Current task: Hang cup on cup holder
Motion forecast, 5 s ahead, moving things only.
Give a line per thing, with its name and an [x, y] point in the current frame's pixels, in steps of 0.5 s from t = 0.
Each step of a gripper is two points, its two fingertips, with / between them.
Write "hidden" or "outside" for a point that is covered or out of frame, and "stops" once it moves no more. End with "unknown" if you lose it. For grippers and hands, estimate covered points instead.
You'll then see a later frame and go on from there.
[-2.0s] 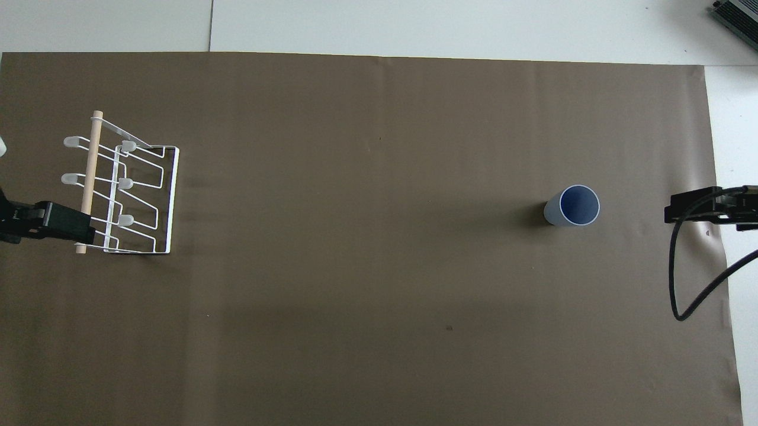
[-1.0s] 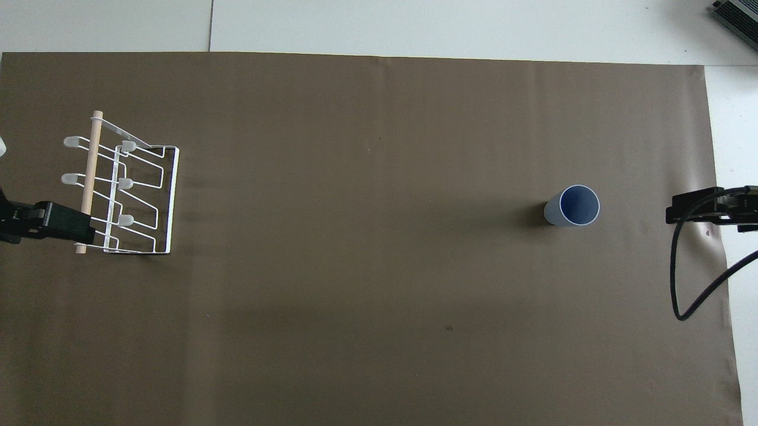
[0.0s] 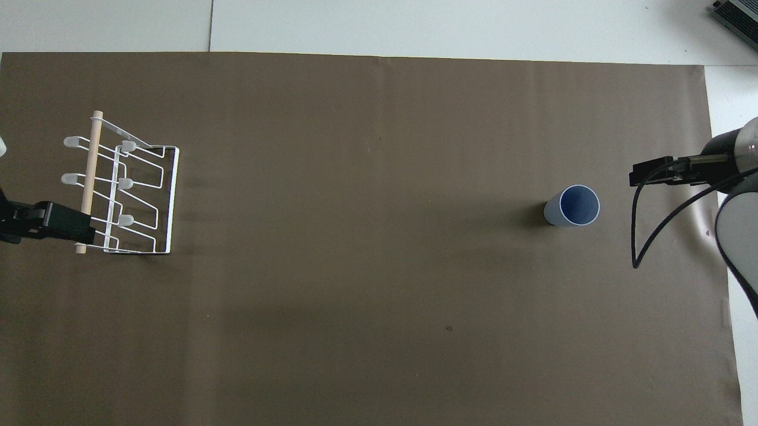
blue plastic cup: [572, 207] [572, 207] [572, 207] [572, 207] [573, 206] [566, 197] [531, 178] [496, 186] [459, 210] [433, 215] [394, 208]
robot's left gripper: [86, 235]/[17, 235] [86, 235]/[17, 235] [86, 235]/[17, 235] [86, 235]/[17, 235] [86, 235]/[17, 235] [86, 235]/[18, 235] [83, 221]/[14, 221] [96, 210]/[29, 208] [133, 204]/[73, 220] [200, 157]/[159, 208] [242, 129]/[236, 197]
robot's right gripper: [691, 179]/[634, 179] [639, 174]/[593, 182] [621, 185]/[578, 195] [619, 191]/[578, 204] [600, 197]/[587, 202] [587, 192]/[585, 193] [552, 174]/[550, 174] [519, 184]/[517, 184] [483, 217]/[482, 216] [460, 224]/[459, 223] [413, 220]/[413, 218]

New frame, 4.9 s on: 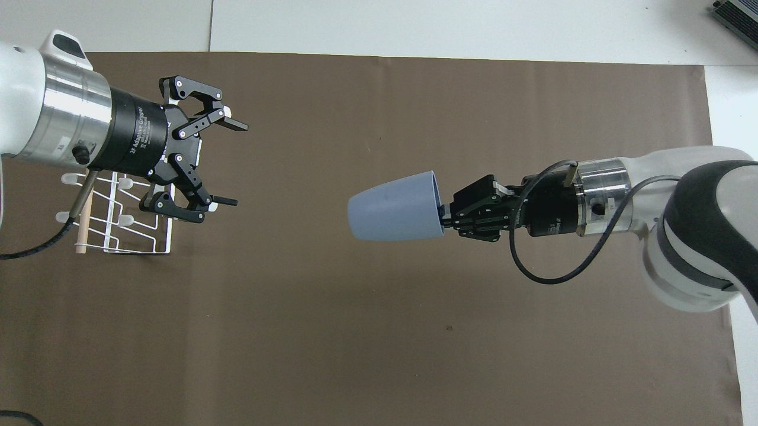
blue plastic cup: [398, 208] [361, 209] [353, 208] [353, 208] [353, 208] [353, 208] [357, 206] [358, 205] [349, 205] [324, 206] [261, 197]
robot's left gripper: [239, 129]/[229, 198] [275, 149]/[281, 212] [301, 179]/[315, 239] [319, 192]/[335, 251] [320, 182]/[338, 242] [328, 185]/[346, 245] [334, 190]/[349, 238] [335, 189]/[351, 237] [324, 186]/[339, 235] [306, 181]/[311, 231] [245, 168]/[242, 215]
robot's right gripper: [421, 221]/[421, 219] [387, 222]/[387, 221] [380, 221]/[379, 219] [381, 221]/[380, 219] [381, 221]/[380, 219] [381, 221]/[380, 219] [383, 219]/[382, 217] [383, 220]/[380, 214] [390, 225]/[382, 205] [435, 232]/[417, 203] [482, 227]/[447, 212]

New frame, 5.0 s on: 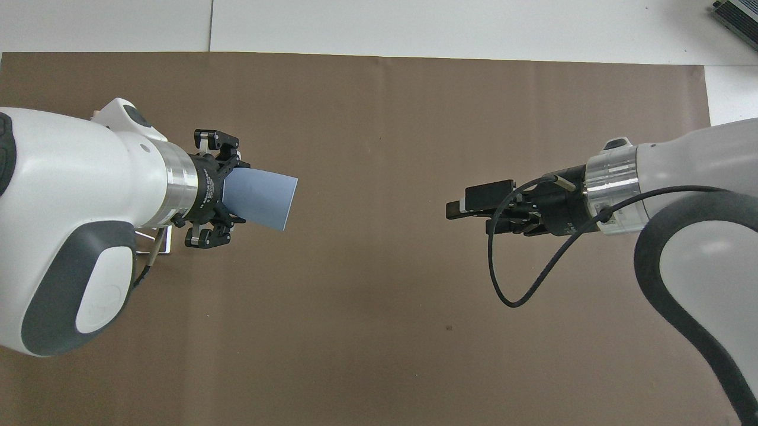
blue plastic cup: [258, 196] [223, 188] [189, 171] [155, 146] [129, 131] [120, 126] [127, 136] [134, 150] [139, 155] [147, 159] [147, 159]
robot's left gripper: [243, 167]/[240, 215] [201, 157]/[194, 202] [163, 139]/[153, 182] [126, 117]/[114, 157] [97, 100]/[83, 141] [89, 93]/[75, 134] [100, 107]/[84, 144] [108, 123]/[91, 158] [110, 125]/[93, 160] [113, 121]/[94, 159] [116, 105]/[100, 152]
robot's right gripper: [484, 226]/[449, 211] [548, 192]/[499, 191] [609, 167]/[551, 170] [684, 168]/[617, 167] [738, 185]/[669, 178] [747, 207]/[677, 204] [733, 216]/[666, 212] [747, 221]/[677, 217] [741, 217]/[673, 214] [742, 205]/[675, 205] [750, 208]/[684, 203]

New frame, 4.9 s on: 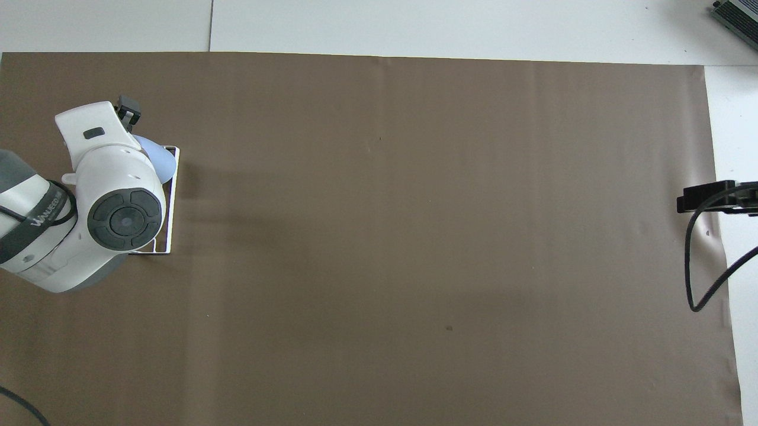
robot's left gripper: [115, 111]/[95, 156] [124, 96]/[119, 149] [129, 113]/[132, 172] [148, 149]/[132, 207] [148, 155]/[111, 204] [116, 188]/[56, 210] [72, 209]/[2, 210] [74, 206]/[6, 202] [74, 208]/[6, 203] [72, 208]/[3, 203] [58, 210]/outside
robot's right gripper: [750, 208]/[683, 205] [747, 209]/[682, 202] [748, 209]/[682, 202] [749, 209]/[684, 202] [748, 209]/[682, 201] [738, 208]/[673, 201] stops

